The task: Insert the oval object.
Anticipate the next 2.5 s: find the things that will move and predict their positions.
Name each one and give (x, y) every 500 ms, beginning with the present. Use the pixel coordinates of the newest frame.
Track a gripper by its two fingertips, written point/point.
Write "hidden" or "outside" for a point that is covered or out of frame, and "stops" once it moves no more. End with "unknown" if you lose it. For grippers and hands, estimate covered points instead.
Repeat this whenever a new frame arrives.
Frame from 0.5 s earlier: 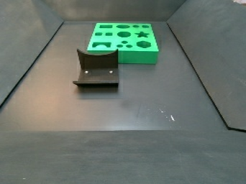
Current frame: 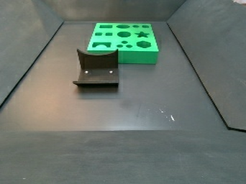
blue oval peg: hidden hidden (120, 8) (121, 9) (123, 12) (124, 12)
robot gripper: outside outside (124, 8)/(115, 5) (123, 9)/(119, 6) (124, 12)/(123, 9) (123, 12)/(124, 9)

